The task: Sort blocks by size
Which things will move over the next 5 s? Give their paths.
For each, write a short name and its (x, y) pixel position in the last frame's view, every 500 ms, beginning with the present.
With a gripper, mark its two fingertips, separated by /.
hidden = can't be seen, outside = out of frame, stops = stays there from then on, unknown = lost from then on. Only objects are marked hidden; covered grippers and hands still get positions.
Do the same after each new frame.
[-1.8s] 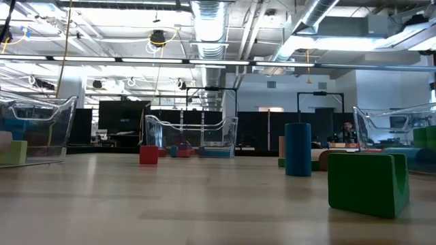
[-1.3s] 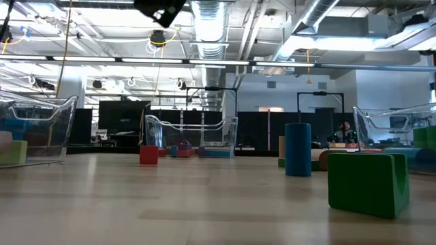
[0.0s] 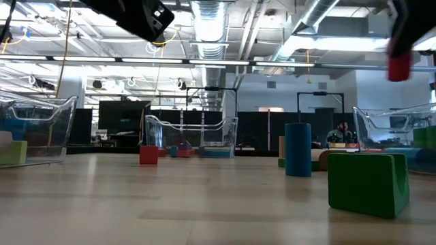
flat green block: (298, 164) (298, 164) (298, 164) (298, 164) (298, 164) (298, 164) (298, 164) (298, 164) (298, 164) (298, 164) (284, 163)
robot's left gripper: (147, 34)/(124, 18) (141, 56)/(117, 43) (144, 50)/(120, 36) (143, 51)/(119, 36) (153, 63)/(134, 54) (169, 48)/(151, 38) (161, 36)/(138, 26) (190, 55)/(178, 52) (194, 94)/(187, 93) (197, 92)/(189, 92) (198, 91)/(189, 91)
robot's right gripper: (392, 56)/(386, 52) outside outside outside outside/(424, 61) (346, 22)/(342, 36) (305, 31)/(303, 41) (309, 94)/(305, 89) (285, 116)/(289, 112) (285, 163)/(290, 158) (272, 161)/(278, 157)

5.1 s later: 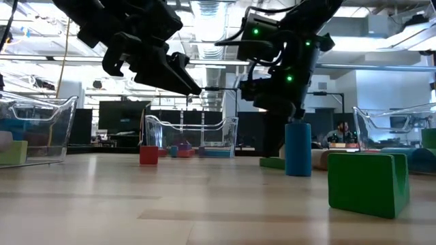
robot's left gripper: (197, 91)/(189, 92) (197, 92)/(189, 92) (203, 83)/(196, 83) (214, 66)/(211, 65) (192, 68)/(182, 65) (158, 69)/(138, 63) (150, 75)/(130, 70) (148, 74)/(127, 68) (153, 70)/(132, 64) (154, 70)/(133, 64) (160, 65)/(140, 59)
robot's right gripper: (265, 159)/(271, 156) (250, 148)/(254, 145) (267, 153)/(269, 149) (271, 154)/(273, 150) (281, 156)/(281, 151) (279, 139)/(278, 134) (298, 113)/(295, 110) (314, 117)/(307, 113) (329, 125)/(322, 120) (327, 144)/(328, 141) (327, 153)/(330, 151)

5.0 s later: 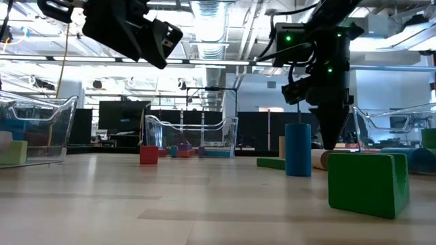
robot's left gripper: (160, 65)/(140, 59) (160, 65)/(140, 59) (161, 64)/(141, 58) (161, 64)/(141, 58) (162, 63)/(143, 57) (162, 63)/(143, 56) (162, 63)/(143, 57) (163, 62)/(143, 56) (166, 60)/(146, 54) stops
robot's right gripper: (327, 153)/(330, 151) (327, 153)/(330, 151) (325, 145)/(328, 144) (335, 157)/(339, 154) (329, 157)/(332, 154) (333, 156)/(334, 155) (333, 145)/(333, 145) (330, 142)/(329, 141) (327, 142)/(315, 138) (326, 145)/(313, 142) (334, 160)/(321, 158)

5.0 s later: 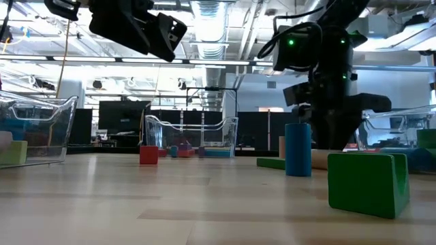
yellow block: hidden hidden (318, 140) (277, 91) (243, 16) hidden hidden hidden hidden hidden hidden
robot's left gripper: (168, 57)/(148, 52) (168, 57)/(149, 51) (173, 60)/(155, 56) (196, 41)/(182, 34) (216, 5)/outside outside outside outside outside outside outside
robot's right gripper: (334, 160)/(321, 158) (332, 160)/(327, 159) (312, 136)/(308, 135) (273, 90)/(270, 89) (242, 11)/(240, 7) outside outside outside outside outside outside

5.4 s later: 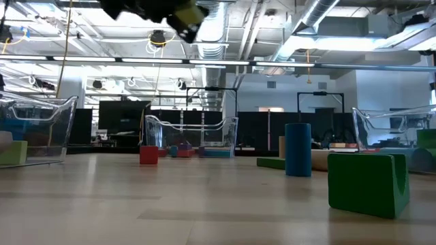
yellow block: (187, 12) (108, 30) (65, 51) (30, 72) (3, 88) hidden hidden hidden hidden hidden hidden
robot's left gripper: (204, 9)/outside (113, 44)/(104, 35) (53, 89)/(42, 81) (6, 91)/outside outside outside (3, 69)/outside (66, 3)/outside outside (130, 4)/outside (144, 11)/outside
robot's right gripper: outside (271, 12)/outside (291, 14)/outside (291, 17)/(287, 1) (292, 18)/(288, 3) (291, 18)/(288, 3) (292, 19)/(289, 5) (296, 22)/(292, 10) (305, 14)/(299, 7) (306, 32)/(300, 24) (306, 63)/(300, 52)

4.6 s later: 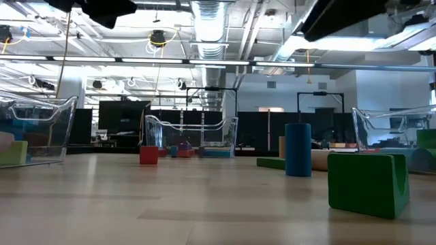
blue cylinder block: (298, 150) (298, 150) (298, 150) (298, 150) (298, 150) (300, 150) (303, 150) (303, 150) (303, 150) (272, 88) (240, 26)
robot's left gripper: (134, 6)/outside (145, 13)/outside (175, 36)/(163, 28) (234, 85)/(228, 80) (274, 134)/(274, 132) (299, 146)/(301, 143) (307, 136)/(310, 132) (307, 135)/(309, 133) (306, 136)/(308, 135) (289, 109)/(289, 107) (247, 7)/(245, 1)
robot's right gripper: (306, 40)/(301, 30) (308, 70)/(301, 59) (314, 90)/(305, 80) (317, 92)/(306, 83) (332, 101)/(320, 91) (339, 102)/(326, 92) (338, 102)/(325, 92) (338, 102)/(325, 92) (339, 103)/(325, 92) (336, 101)/(324, 90) (310, 82)/(308, 71)

